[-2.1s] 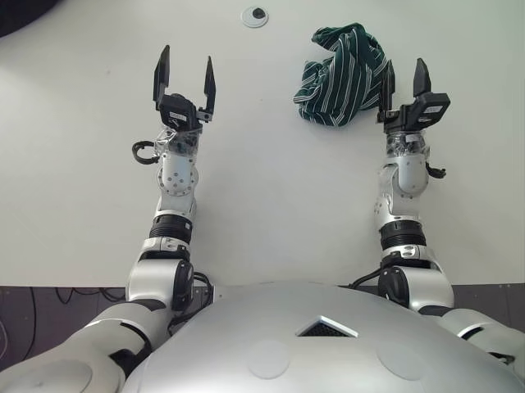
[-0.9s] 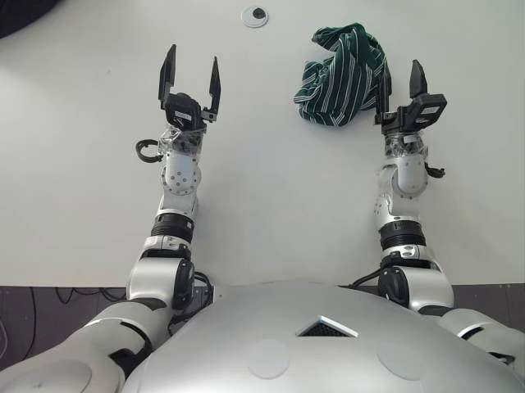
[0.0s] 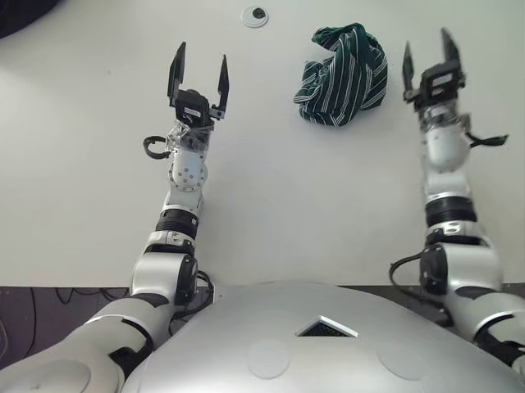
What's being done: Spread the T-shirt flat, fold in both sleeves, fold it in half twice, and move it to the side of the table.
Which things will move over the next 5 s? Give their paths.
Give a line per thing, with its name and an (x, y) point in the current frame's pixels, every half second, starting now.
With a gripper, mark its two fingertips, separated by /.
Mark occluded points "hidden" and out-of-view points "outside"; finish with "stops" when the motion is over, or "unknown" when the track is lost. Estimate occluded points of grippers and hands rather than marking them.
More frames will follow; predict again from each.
green striped T-shirt: (343, 77) (321, 111) (300, 144) (287, 165) (287, 165) (287, 165) (287, 162) (271, 165) (249, 177) (230, 159) (224, 147)
left gripper: (185, 42)/(225, 54) (218, 87)/(250, 113) (252, 132)/(275, 171) (271, 168)/(288, 210) (267, 190)/(282, 219) (272, 196)/(280, 217) (270, 202)/(273, 205) (234, 150)/(238, 155) (189, 120)/(193, 125) (153, 87)/(161, 93) (145, 67)/(156, 75)
right gripper: (408, 41)/(443, 28) (383, 80)/(410, 61) (358, 118)/(378, 94) (338, 145)/(351, 117) (324, 154)/(331, 124) (325, 152)/(331, 123) (326, 151)/(333, 120) (308, 174)/(314, 143) (302, 219)/(304, 187) (310, 180)/(321, 157) (301, 177)/(312, 159)

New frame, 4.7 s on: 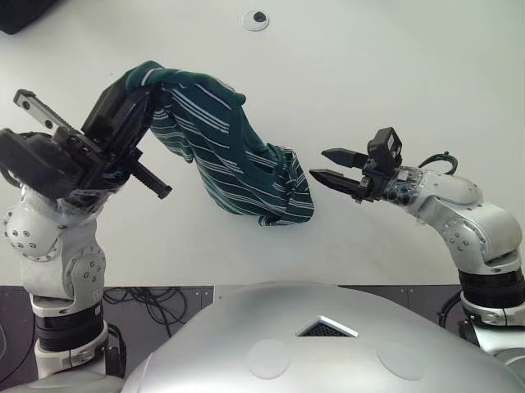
green striped T-shirt: (225, 147) (224, 146) (224, 148) (230, 134) (244, 75) (257, 6) (263, 4) (262, 68) (260, 150) (259, 166) (285, 167)
left gripper: (143, 69)/(153, 77) (146, 65)/(157, 73) (149, 67)/(160, 75) (144, 46)/(154, 54) (134, 5)/(142, 12) outside outside outside (184, 238)/(183, 243) (158, 204)/(164, 216) (143, 178)/(154, 194)
right gripper: (309, 171)/(321, 152) (295, 181)/(306, 163) (288, 185)/(296, 173) (313, 151)/(316, 146) (348, 102)/(350, 98) outside outside outside (355, 249)/(355, 240) (345, 217)/(351, 200) (367, 193)/(377, 169)

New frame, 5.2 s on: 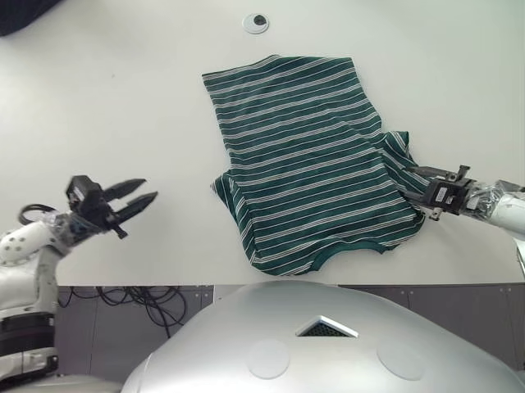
green striped T-shirt: (313, 167) (313, 167) (313, 167) (253, 167) (251, 167) (252, 167) (253, 167) (253, 167) (251, 167) (252, 166) (258, 165)
left gripper: (147, 179)/(158, 192) (214, 188)/(225, 202) (223, 179)/(233, 194) (149, 154)/(165, 173) (125, 137)/(133, 155) (148, 197)/(156, 212) (167, 183)/(171, 201) (167, 179)/(168, 183) (144, 177)/(145, 180) (156, 164)/(157, 168) (214, 161)/(217, 167)
right gripper: (397, 192)/(404, 169) (377, 183)/(386, 160) (376, 185)/(386, 162) (364, 190)/(373, 170) (349, 197)/(358, 174) (341, 193)/(349, 169) (342, 195)/(349, 171) (342, 195)/(350, 172) (342, 195)/(351, 173) (343, 194)/(352, 172) (349, 197)/(360, 178)

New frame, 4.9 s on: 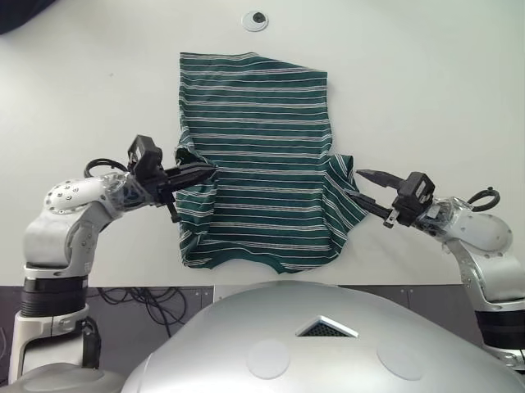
left gripper: (215, 166)/(217, 170) (210, 142)/(221, 156) (162, 160)/(175, 178) (178, 198)/(181, 217) (200, 233)/(193, 250) (205, 240)/(201, 252) (210, 248)/(208, 254) (212, 251)/(211, 255) (215, 249)/(214, 253) (219, 249)/(218, 253) (210, 224)/(210, 230)
right gripper: (345, 192)/(356, 171) (366, 218)/(375, 207) (358, 216)/(362, 211) (324, 209)/(327, 205) (297, 207)/(299, 202) (307, 226)/(309, 218) (318, 246)/(318, 234) (331, 245)/(332, 227) (331, 248)/(329, 228) (331, 260)/(329, 248) (346, 243)/(346, 238)

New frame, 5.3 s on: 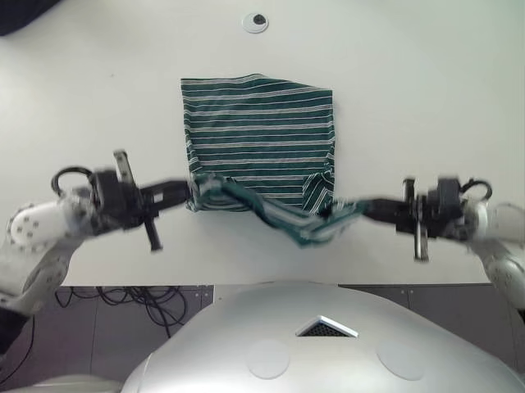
green striped T-shirt: (263, 154) (253, 123) (251, 118) (251, 118) (239, 136) (239, 136) (242, 136) (245, 136) (250, 143) (265, 182) (261, 202)
left gripper: (195, 187)/(196, 192) (180, 80)/(183, 84) (155, 44)/(163, 48) (230, 158)/(230, 165) (215, 97)/(212, 102) (156, 102)/(162, 120) (175, 141)/(178, 153) (194, 180)/(194, 187) (204, 197)/(204, 202) (223, 231)/(223, 236) (215, 212)/(216, 217)
right gripper: (360, 210)/(360, 205) (327, 98)/(330, 93) (328, 66)/(340, 54) (301, 137)/(308, 119) (223, 239)/(219, 219) (302, 192)/(307, 171) (287, 198)/(288, 182) (271, 204)/(269, 193) (278, 208)/(277, 203) (311, 235)/(311, 229) (326, 208)/(327, 199)

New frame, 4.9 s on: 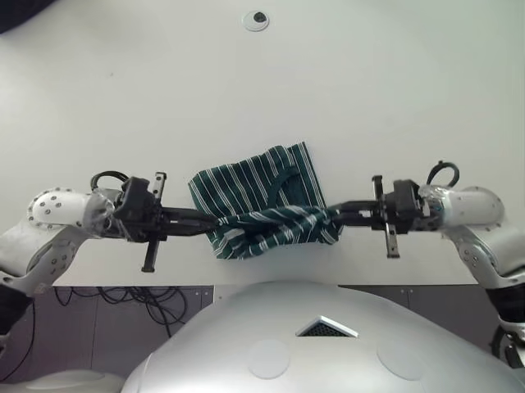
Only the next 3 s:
green striped T-shirt: (262, 204) (256, 197) (252, 184) (282, 143) (374, 89) stops
left gripper: (220, 220)/(220, 225) (196, 178)/(199, 185) (170, 131)/(176, 137) (146, 61)/(155, 63) (158, 10)/(171, 12) (144, 32)/(158, 33) (157, 30)/(172, 34)
right gripper: (330, 216)/(330, 210) (311, 175)/(317, 159) (289, 145)/(299, 120) (289, 134)/(304, 106) (393, 30)/(427, 17) (376, 50)/(412, 41) (389, 60)/(427, 53)

